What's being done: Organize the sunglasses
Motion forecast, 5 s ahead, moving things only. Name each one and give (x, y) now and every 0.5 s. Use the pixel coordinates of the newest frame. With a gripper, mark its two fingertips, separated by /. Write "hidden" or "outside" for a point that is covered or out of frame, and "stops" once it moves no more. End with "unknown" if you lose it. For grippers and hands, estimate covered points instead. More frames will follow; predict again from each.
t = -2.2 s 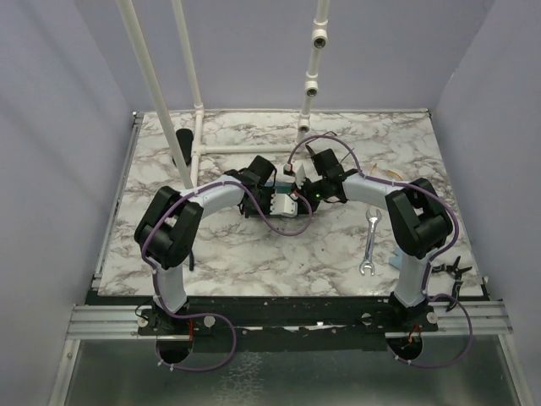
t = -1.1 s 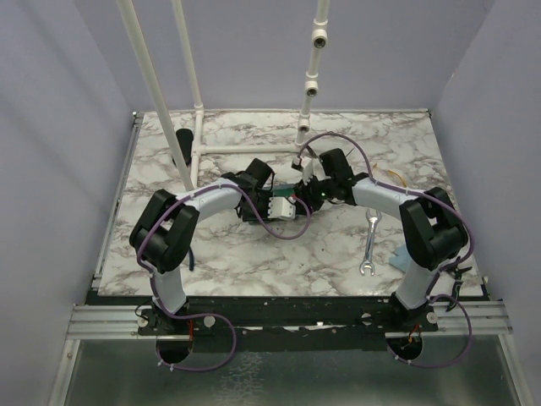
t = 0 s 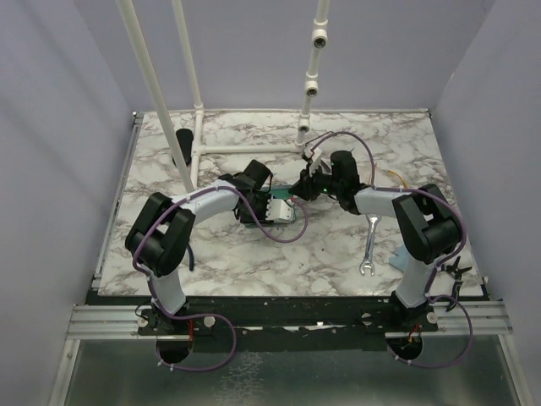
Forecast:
teal glasses case: (271, 208) (272, 215) (276, 217) (274, 225) (275, 227) (275, 225) (279, 224) (280, 222) stops
robot's left gripper: (257, 214)/(255, 223) (258, 212)/(256, 225) (261, 213)/(259, 229) (283, 215)/(283, 226) (288, 218)/(288, 232) (270, 202)/(271, 217) (252, 200)/(258, 220) (255, 205)/(262, 223) (258, 213)/(259, 217) (257, 208)/(258, 211) (260, 205)/(261, 209)
robot's right gripper: (289, 191)/(291, 189) (293, 198)/(294, 196) (292, 192)/(293, 191) (289, 198)/(289, 198) (290, 199)/(290, 198) (291, 196)/(291, 196) (292, 196)/(292, 196) (292, 193)/(293, 193) (292, 194)/(292, 194) (291, 196)/(294, 194) (292, 202)/(301, 194)

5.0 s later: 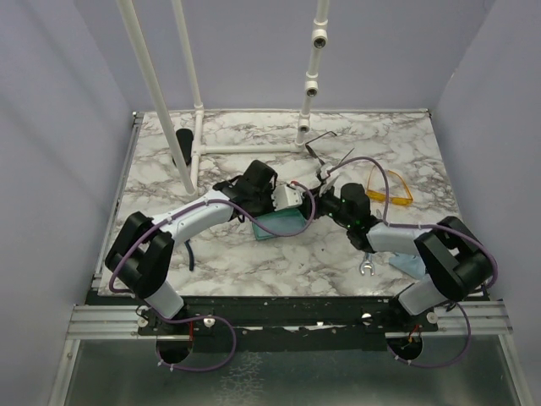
robot's right gripper: (292, 202)/(301, 194) (302, 220)/(307, 218) (300, 227)/(306, 228) (300, 231)/(301, 231) (299, 231)/(302, 231) (295, 216)/(302, 215) (292, 218)/(299, 216) (289, 219)/(297, 216) (290, 219)/(297, 217) (289, 217)/(294, 216) (294, 225)/(303, 222)

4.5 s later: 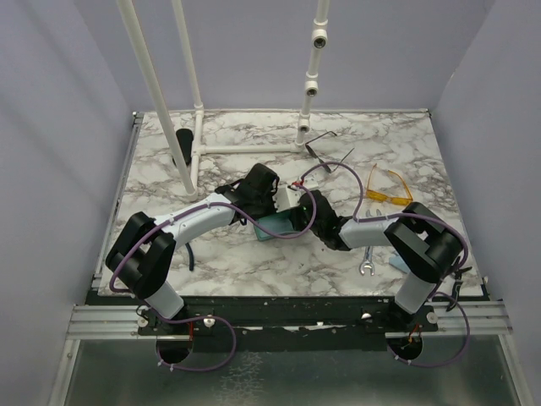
robot's right gripper: (289, 217)/(294, 216) (295, 225)/(303, 222) (294, 225)/(302, 223) (294, 221)/(295, 220) (291, 217)/(291, 217) (291, 213)/(291, 213) (290, 211)/(290, 211) (290, 214)/(297, 211) (295, 223)/(299, 222) (283, 224)/(284, 224) (289, 231)/(290, 231)

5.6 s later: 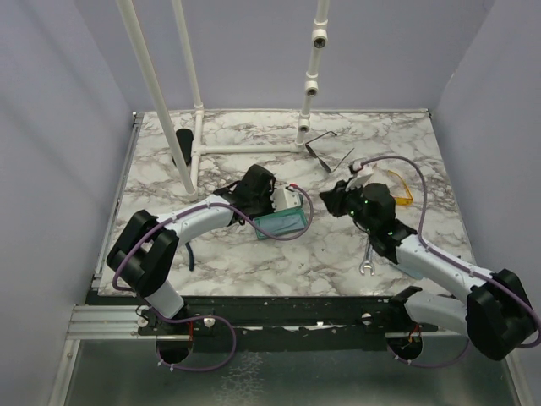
dark aviator sunglasses: (325, 153) (325, 153) (326, 155) (328, 158) (327, 159) (327, 156) (326, 153) (309, 168) (292, 182) (281, 177) (279, 171)
robot's left gripper: (261, 204)/(262, 207) (261, 203)/(262, 209) (259, 201)/(262, 214) (261, 199)/(263, 214) (270, 191)/(273, 209) (246, 177)/(257, 204) (239, 162)/(252, 192) (248, 164)/(259, 203) (261, 150)/(267, 184) (265, 171)/(266, 194) (267, 170)/(269, 189)
robot's right gripper: (321, 193)/(325, 192) (330, 160)/(352, 156) (321, 163)/(334, 155) (322, 166)/(333, 160) (321, 158)/(343, 148) (318, 171)/(320, 170) (325, 163)/(325, 163) (317, 192)/(317, 192) (294, 201)/(294, 201) (286, 193)/(286, 193) (282, 189)/(282, 189)

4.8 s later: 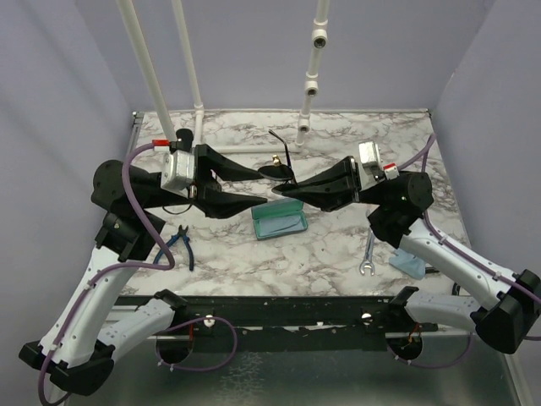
dark aviator sunglasses: (280, 171) (278, 172) (271, 175) (260, 184) (259, 191) (257, 197) (259, 200) (261, 201) (258, 194) (251, 174) (248, 168)
robot's left gripper: (266, 175)/(266, 195) (268, 173)/(269, 180) (268, 181)/(268, 181) (262, 198)/(262, 198) (255, 221)/(255, 221) (260, 213)/(260, 213) (257, 211)/(257, 211) (257, 209)/(257, 209) (256, 202)/(256, 202) (251, 180)/(251, 180) (248, 171)/(248, 171)
robot's right gripper: (283, 189)/(283, 188) (282, 190)/(281, 189) (278, 199)/(277, 178) (299, 167)/(303, 158) (247, 180)/(247, 179) (255, 189)/(255, 187) (240, 184)/(240, 183) (247, 202)/(247, 201) (277, 171)/(284, 153) (268, 202)/(283, 170) (242, 184)/(259, 154)

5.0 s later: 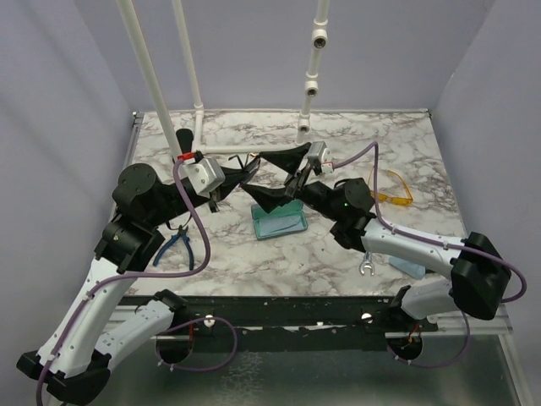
dark aviator sunglasses: (248, 168) (243, 166) (238, 175) (228, 200) (218, 212) (208, 216) (197, 220) (199, 225) (204, 229) (205, 230) (208, 232)
robot's left gripper: (249, 171)/(249, 171) (249, 169)/(249, 169) (251, 177)/(251, 177) (240, 219)/(240, 219) (202, 242)/(202, 242) (192, 240)/(192, 240) (197, 236)/(197, 236) (202, 241)/(202, 241) (207, 246)/(207, 246) stops
robot's right gripper: (242, 184)/(258, 154) (233, 176)/(248, 148) (269, 193)/(281, 153) (277, 185)/(279, 160) (244, 203)/(240, 170) (245, 230)/(238, 192) (218, 226)/(213, 201) (203, 230)/(201, 212) (202, 235)/(200, 226) (202, 236)/(200, 230) (204, 234)/(203, 231)

